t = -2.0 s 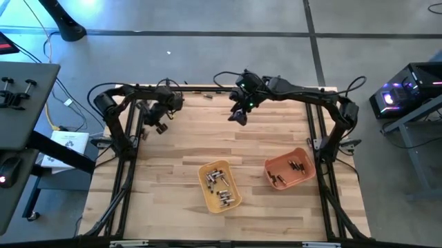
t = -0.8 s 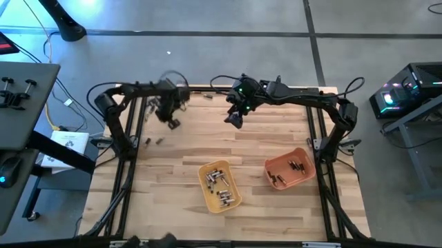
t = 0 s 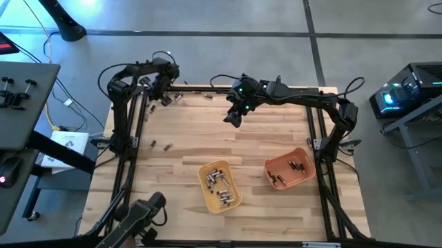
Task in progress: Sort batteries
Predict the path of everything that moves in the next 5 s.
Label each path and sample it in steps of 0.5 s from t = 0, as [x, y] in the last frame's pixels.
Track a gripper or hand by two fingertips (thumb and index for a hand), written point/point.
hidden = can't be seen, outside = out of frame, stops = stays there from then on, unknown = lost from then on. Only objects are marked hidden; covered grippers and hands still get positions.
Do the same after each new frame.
dark battery: [153, 145] [155, 146] [158, 147] stops
dark battery: [168, 147] [171, 150] [174, 152] [176, 154] stops
operator's hand: [137, 238]/[131, 233] [139, 235]/[131, 227] [150, 223]/[139, 218] [142, 232]/[133, 225] [131, 218]/[117, 212] outside outside outside outside outside outside
robot's left gripper: [150, 101]/[150, 101] [153, 101]/[153, 101] [161, 93]/[161, 93] [155, 91]/[155, 91] [148, 77]/[148, 77] [163, 100]/[163, 100] [153, 113]/[153, 113] [138, 110]/[138, 110] [149, 103]/[149, 103] [150, 109]/[150, 109] [155, 102]/[155, 102]
robot's right gripper: [224, 121]/[228, 114] [224, 122]/[228, 114] [224, 122]/[228, 115] [223, 122]/[226, 114] [222, 121]/[226, 114] [220, 117]/[224, 110] [220, 116]/[224, 109] [210, 115]/[215, 110] [207, 117]/[211, 113] stops

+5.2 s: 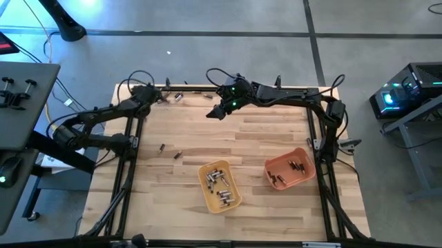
dark battery: [162, 148] [162, 148] [162, 148] [162, 148] [166, 149] [169, 150] [171, 151] stops
silver battery: [179, 97] [179, 97] [179, 97] [179, 97] [179, 97] [179, 97] [179, 98] [179, 98] [182, 107] [187, 118] [192, 128]
operator's hand: outside outside outside outside outside outside outside [164, 238]/[153, 234] outside outside [155, 241]/[144, 238]
robot's left gripper: [144, 97]/[144, 97] [147, 99]/[147, 99] [146, 103]/[146, 103] [147, 115]/[147, 115] [156, 124]/[156, 124] [157, 108]/[157, 108] [170, 98]/[170, 98] [180, 92]/[180, 92] [178, 92]/[178, 92] [178, 90]/[178, 90] [165, 93]/[165, 93]
robot's right gripper: [206, 116]/[211, 113] [206, 116]/[211, 113] [208, 119]/[213, 116] [209, 126]/[213, 122] [209, 130]/[213, 126] [208, 131]/[213, 128] [203, 127]/[207, 125] stops

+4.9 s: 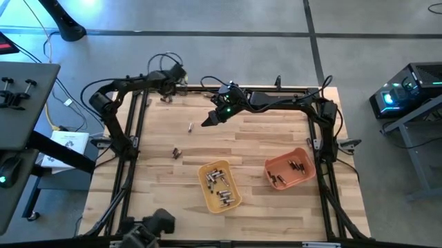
silver battery: [190, 127] [199, 130] [207, 132] [214, 133] [221, 134] [227, 136] [233, 137] [239, 138] [244, 139] [247, 140] [250, 140]
silver battery: [148, 103] [148, 103] [148, 103] [148, 103] [148, 103] [148, 103] [148, 103] [148, 103] [159, 114] [159, 124] [155, 133]
dark battery: [164, 101] [162, 101] [161, 106] [159, 110] [157, 114] [156, 116] [156, 116] [156, 116] [156, 116] [153, 120] [149, 124]
dark battery: [170, 99] [173, 99] [199, 101] [202, 97] stops
operator's hand: outside [155, 239]/[144, 236] outside outside outside outside [141, 240]/[133, 235] [142, 241]/[134, 236] outside outside outside
robot's left gripper: [169, 91]/[169, 91] [164, 94]/[164, 94] [179, 104]/[179, 104] [159, 98]/[159, 98] [152, 95]/[152, 95] [148, 96]/[148, 96] [149, 91]/[149, 91] [146, 98]/[146, 98] [159, 112]/[159, 112] [166, 104]/[166, 104] [159, 120]/[159, 120]
robot's right gripper: [202, 125]/[206, 124] [202, 125]/[207, 124] [203, 122]/[207, 121] [203, 122]/[208, 120] [204, 124]/[207, 122] [208, 113]/[210, 111] [208, 121]/[210, 118] stops

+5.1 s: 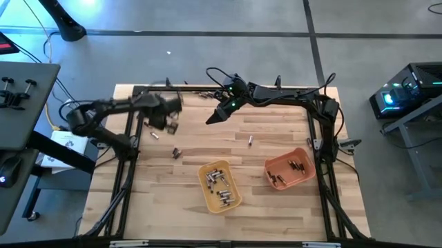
silver battery: [155, 135] hidden [164, 144] hidden hidden hidden hidden hidden [166, 178] [169, 177] [175, 176]
robot's left gripper: [159, 127]/[159, 127] [144, 142]/[144, 142] [151, 140]/[151, 140] [160, 159]/[160, 159] [164, 191]/[166, 195] [163, 195]/[164, 207] [167, 189]/[169, 200] [175, 172]/[178, 183] [156, 169]/[163, 177] [143, 180]/[149, 183] [165, 179]/[165, 179]
robot's right gripper: [206, 123]/[208, 121] [206, 123]/[208, 121] [206, 123]/[208, 122] [207, 127]/[209, 125] [209, 147]/[210, 144] [206, 157]/[209, 152] [209, 174]/[212, 168] [211, 177]/[213, 169] [200, 156]/[204, 151] [179, 159]/[184, 152] [206, 154]/[213, 145]

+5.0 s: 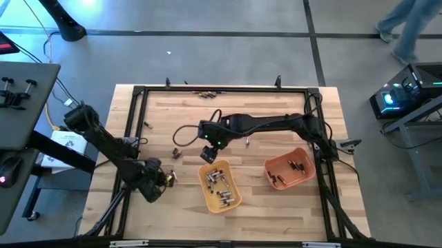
silver battery: [175, 176] hidden [187, 170] hidden hidden hidden hidden hidden hidden hidden hidden
robot's left gripper: [165, 179]/[165, 179] [180, 173]/[180, 173] [173, 166]/[173, 166] [164, 166]/[164, 166] [165, 166]/[165, 166] [166, 167]/[166, 167] [167, 165]/[167, 165] [168, 162]/[168, 162] [169, 160]/[169, 160] [168, 157]/[168, 157] [172, 148]/[176, 152]
robot's right gripper: [206, 154]/[213, 145] [217, 154]/[223, 145] [196, 161]/[203, 153] [188, 163]/[196, 157] [193, 166]/[201, 160] [196, 165]/[205, 159] [208, 159]/[210, 157] [214, 148]/[215, 147] [223, 194]/[224, 193] [220, 195]/[224, 185] [243, 181]/[246, 170]

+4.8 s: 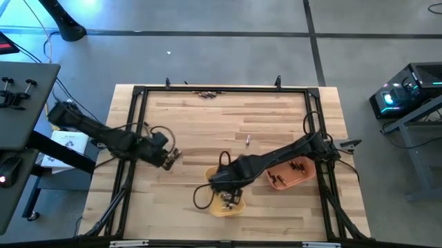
dark battery: [175, 152] hidden hidden hidden hidden [175, 149] hidden hidden [219, 128] [220, 97] [220, 96]
dark battery: [178, 155] hidden [178, 155] [178, 155] [178, 155] [178, 155] [178, 155] hidden [189, 174] [192, 189] [194, 201]
robot's left gripper: [168, 153]/[170, 155] [172, 149]/[179, 154] [171, 148]/[179, 150] [170, 149]/[177, 152] [174, 150]/[175, 151] [177, 139]/[177, 139] [166, 149]/[166, 149] [177, 154]/[177, 154] [176, 127]/[176, 127] [157, 132]/[157, 132] [145, 123]/[145, 123]
robot's right gripper: [234, 188]/[238, 176] [254, 175]/[257, 165] [263, 167]/[266, 160] [257, 168]/[260, 161] [253, 162]/[256, 156] [251, 158]/[255, 152] [248, 155]/[252, 149] [245, 153]/[249, 147] [243, 150]/[246, 145] [237, 143]/[241, 138] [228, 145]/[232, 141]

